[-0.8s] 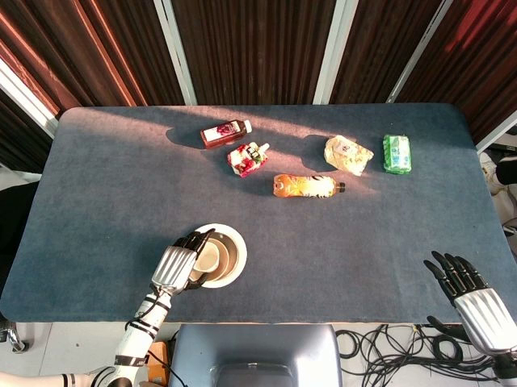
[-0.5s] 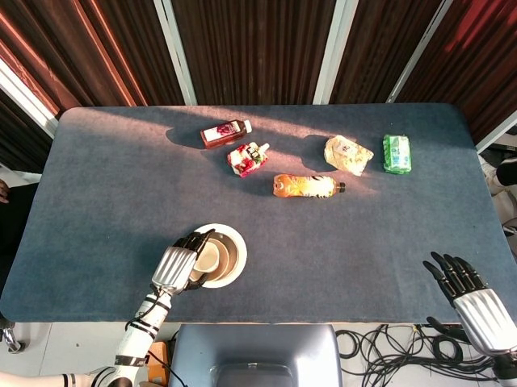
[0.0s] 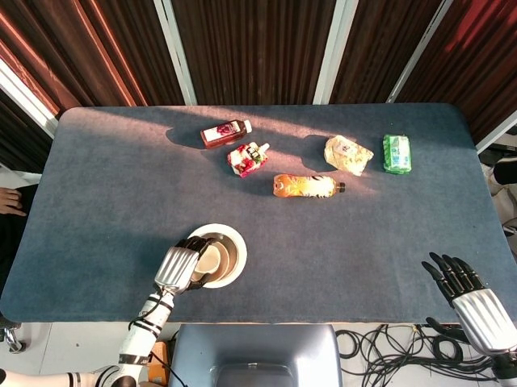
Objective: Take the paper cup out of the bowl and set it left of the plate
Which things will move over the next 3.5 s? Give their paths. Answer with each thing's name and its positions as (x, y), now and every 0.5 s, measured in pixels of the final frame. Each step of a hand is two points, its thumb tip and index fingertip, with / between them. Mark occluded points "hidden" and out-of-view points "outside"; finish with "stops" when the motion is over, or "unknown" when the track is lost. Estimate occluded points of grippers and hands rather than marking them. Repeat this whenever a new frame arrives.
white paper cup: (208, 259) (207, 261) (171, 258) (143, 265) (138, 268) stops
left robot hand: (210, 273)/(216, 239) (211, 271)/(214, 248) (177, 266)/(176, 244) (150, 271)/(148, 249) (144, 278)/(142, 250) (139, 283)/(137, 246) (107, 294)/(104, 248) (71, 307)/(64, 257)

